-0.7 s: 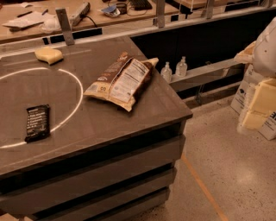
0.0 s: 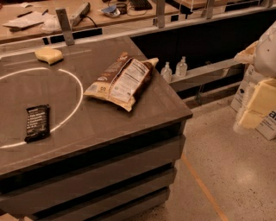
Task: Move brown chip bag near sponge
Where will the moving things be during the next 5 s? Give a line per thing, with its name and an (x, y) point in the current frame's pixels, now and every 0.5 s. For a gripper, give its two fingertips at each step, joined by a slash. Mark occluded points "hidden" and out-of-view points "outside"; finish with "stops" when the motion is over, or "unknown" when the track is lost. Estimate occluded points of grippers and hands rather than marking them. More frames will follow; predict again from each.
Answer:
brown chip bag: (122, 82) (122, 82) (122, 82) (122, 82) (122, 82) (120, 81) (112, 74) (102, 57) (94, 41) (88, 33) (82, 37)
robot gripper: (238, 130)/(236, 59) (194, 121)/(208, 64) (151, 112)/(179, 70) (132, 100)/(154, 66) (122, 96)/(140, 66) (113, 96)/(130, 69) (108, 86)/(119, 68) (101, 67)/(107, 55) (94, 49)/(101, 38) (88, 41)/(95, 30) (81, 44)/(87, 33)

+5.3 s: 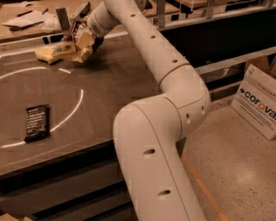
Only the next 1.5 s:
brown chip bag: (78, 43) (77, 48) (79, 50) (79, 50)
robot gripper: (77, 48)/(83, 37) (74, 53)/(80, 42) (73, 53)/(84, 37) (76, 49)/(94, 29)

